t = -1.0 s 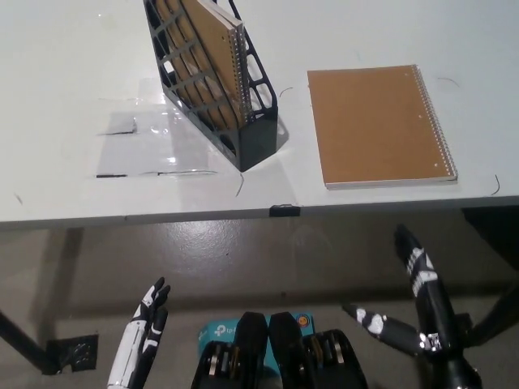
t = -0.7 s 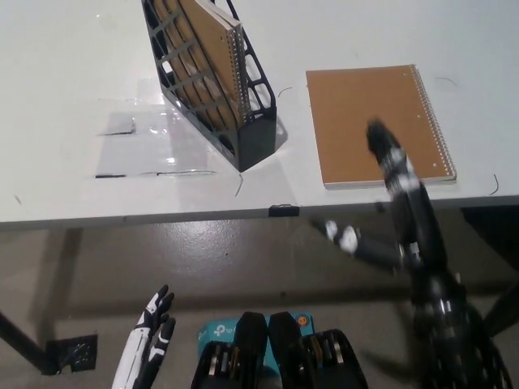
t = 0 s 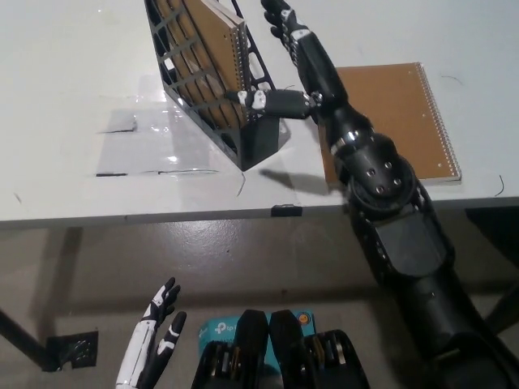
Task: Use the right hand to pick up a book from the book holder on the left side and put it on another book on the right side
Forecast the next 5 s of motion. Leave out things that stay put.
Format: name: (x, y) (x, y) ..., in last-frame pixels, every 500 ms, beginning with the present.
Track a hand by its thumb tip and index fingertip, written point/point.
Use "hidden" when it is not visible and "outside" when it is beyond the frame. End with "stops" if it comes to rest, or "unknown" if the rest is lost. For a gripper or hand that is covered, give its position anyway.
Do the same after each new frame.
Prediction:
brown spiral notebook: (204, 56) (204, 56) (204, 56) (204, 56) (200, 56) (195, 58) (196, 58) (202, 53) (209, 45) (214, 25) (236, 8)
left robot hand: (183, 312)/(173, 278) (195, 314)/(176, 277) (191, 315)/(178, 274) (182, 314)/(176, 273) (185, 310)/(177, 270) (186, 307)/(178, 264) (187, 305)/(179, 262) (187, 302)/(180, 260) (189, 290)/(182, 249) (190, 286)/(182, 245) (191, 284)/(184, 244)
right robot hand: (225, 96)/(264, 0) (201, 96)/(234, 0) (195, 84)/(231, 0) (197, 62)/(234, 0) (200, 56)/(235, 0) (184, 95)/(217, 13) (191, 100)/(221, 23) (214, 74)/(239, 28) (225, 56)/(253, 26) (234, 27)/(262, 8) (253, 0)/(276, 0)

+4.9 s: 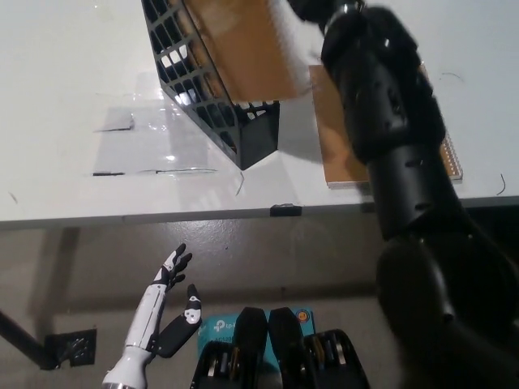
brown spiral notebook: (229, 10) (264, 2) (357, 3) (394, 28) (362, 83) (376, 95) (388, 99) (361, 113) (354, 117) stops
left robot hand: (191, 284)/(184, 244) (190, 284)/(184, 244) (187, 288)/(181, 247) (186, 290)/(178, 250) (184, 290)/(177, 250) (183, 290)/(177, 250) (183, 290)/(176, 250) (184, 289)/(176, 249) (192, 287)/(176, 248) (192, 277)/(178, 242) (188, 248)/(180, 216)
right robot hand: (253, 0)/(276, 0) outside outside (454, 0)/(462, 0) (398, 0)/(393, 0) (420, 10)/(407, 10) (435, 19)/(425, 17) (433, 31)/(441, 21) (451, 20)/(466, 9) (444, 71)/(471, 44) (392, 172)/(430, 118)

